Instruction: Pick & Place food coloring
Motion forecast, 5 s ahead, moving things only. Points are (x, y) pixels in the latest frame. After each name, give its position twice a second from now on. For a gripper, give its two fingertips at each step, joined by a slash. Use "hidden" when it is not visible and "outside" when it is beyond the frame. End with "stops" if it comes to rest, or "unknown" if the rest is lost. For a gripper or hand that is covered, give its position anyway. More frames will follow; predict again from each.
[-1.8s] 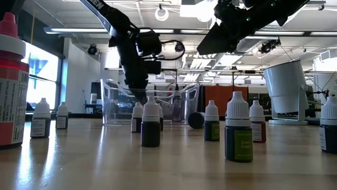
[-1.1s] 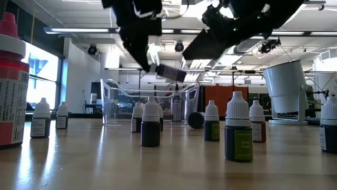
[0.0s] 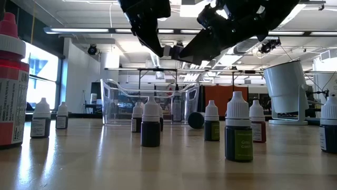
purple food coloring bottle: (179, 54) (180, 53) (180, 51) (183, 45) (197, 27) (211, 9) (202, 12) stops
robot's left gripper: (162, 56)/(162, 56) (163, 56)/(163, 55) (164, 57)/(163, 55) (160, 54)/(160, 53) (131, 16)/(130, 13) (155, 9)/(154, 5) (179, 12)/(179, 9) (183, 4)/(182, 0) (181, 15)/(181, 13) (182, 15)/(182, 13) (185, 5)/outside
robot's right gripper: (178, 55)/(178, 58) (179, 55)/(178, 57) (178, 57)/(178, 58) (178, 50)/(178, 52) (199, 21)/(200, 23) (206, 10)/(205, 14) (197, 13)/(195, 18) stops

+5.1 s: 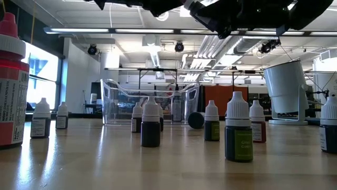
purple food coloring bottle: (200, 12) (201, 12) (201, 13) (197, 24) (179, 59) (175, 85) (179, 101) (180, 102) (181, 103) stops
robot's left gripper: (186, 2)/outside (194, 9)/outside (194, 7)/(195, 2) (193, 12)/(194, 8) (173, 51)/(175, 50) (174, 72)/(176, 71) (177, 92)/(180, 91) (180, 92)/(182, 91) (180, 95)/(182, 94) (181, 97)/(184, 96) (179, 85)/(183, 84)
robot's right gripper: (197, 12)/(195, 17) (197, 12)/(195, 17) (197, 12)/(195, 17) (197, 18)/(195, 23) (212, 68)/(211, 71) stops

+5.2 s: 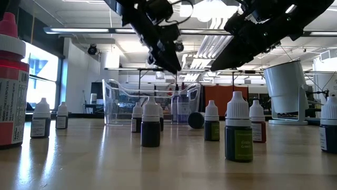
blue food coloring bottle: (198, 120) (198, 120) (198, 120) (198, 119) (198, 114) (197, 106) (194, 80) (190, 62) (190, 84) (194, 93) (195, 97)
robot's left gripper: (177, 74)/(181, 71) (164, 59)/(165, 54) (150, 33)/(150, 28) (150, 24)/(150, 20) (150, 25)/(150, 22) (150, 25)/(150, 22) (150, 25)/(150, 22) (143, 28)/(143, 24) (137, 29)/(136, 26) stops
robot's right gripper: (211, 66)/(209, 69) (219, 86)/(213, 86) (208, 108)/(202, 105) (209, 124)/(204, 121) (213, 124)/(208, 122) (212, 124)/(209, 122) (217, 89)/(213, 88) (202, 62)/(196, 58) (200, 77)/(192, 75) (200, 82)/(191, 81) (200, 89)/(191, 88)

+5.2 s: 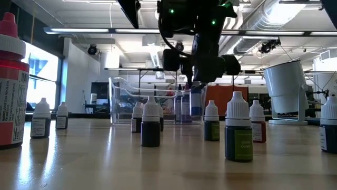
purple food coloring bottle: (187, 105) (192, 104) (196, 104) stops
blue food coloring bottle: (196, 98) (197, 102) (198, 104) (197, 104) (197, 104) (197, 103) (190, 111) (184, 117) stops
clear plastic bin: (158, 102) (163, 103) (166, 103) stops
black food coloring bottle: (180, 105) (185, 105) (189, 105) stops
robot's left gripper: (137, 29)/(136, 26) (137, 29)/(136, 26) (137, 29)/(136, 26) (137, 29)/(136, 26) (137, 29)/(136, 26) (138, 29)/(137, 26) (138, 29)/(137, 26) (131, 26)/(129, 23) (129, 23)/(126, 18) (162, 59)/(162, 56) (161, 95)/(162, 93)
robot's right gripper: (200, 92)/(191, 91) (201, 93)/(192, 93) (203, 92)/(194, 91) (203, 91)/(194, 91) (205, 92)/(196, 91) (207, 88)/(195, 87) (206, 88)/(195, 86) (208, 62)/(201, 57) (218, 74)/(216, 72) (217, 80)/(217, 78) (216, 80)/(216, 78)

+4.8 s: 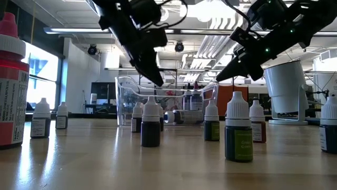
blue food coloring bottle: (184, 117) (184, 117) (184, 117) (184, 117) (184, 117) (183, 116) (172, 94) (195, 79) (200, 72) stops
robot's left gripper: (161, 86)/(162, 84) (165, 98)/(165, 95) (167, 112)/(167, 107) (168, 117)/(168, 114) (168, 120)/(167, 118) (166, 119)/(166, 118) (159, 93)/(159, 93) (179, 82)/(180, 81) (186, 66)/(186, 65) (190, 60)/(191, 58) (194, 57)/(195, 56)
robot's right gripper: (216, 80)/(216, 78) (216, 80)/(216, 78) (215, 78)/(215, 76) (215, 78)/(215, 76) (215, 78)/(215, 76) (215, 79)/(215, 77) (209, 67)/(209, 66) (205, 67)/(205, 67) stops

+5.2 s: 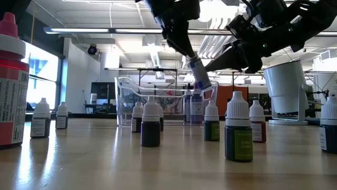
blue food coloring bottle: (199, 71) (189, 78) (195, 101) (190, 104) (193, 104) stops
clear plastic bin: (166, 103) (166, 103) (166, 103) (166, 103) (165, 103) (159, 103) (156, 103) stops
robot's left gripper: (193, 58)/(193, 57) (183, 66)/(183, 65) (189, 86)/(189, 86) (186, 92)/(187, 92) (189, 91)/(190, 90) (191, 90)/(191, 89) (195, 91)/(195, 91) (192, 91)/(191, 92) (179, 58)/(178, 55) (136, 32)/(135, 26) (81, 41)/(78, 23)
robot's right gripper: (205, 70)/(204, 69) (208, 58)/(209, 57) (220, 52)/(220, 50) (224, 74)/(224, 73) (214, 97)/(213, 96) (209, 98)/(208, 97) (207, 93)/(205, 93) (207, 93)/(205, 94) (208, 94)/(206, 94) (220, 87)/(216, 88) (221, 67)/(216, 69)

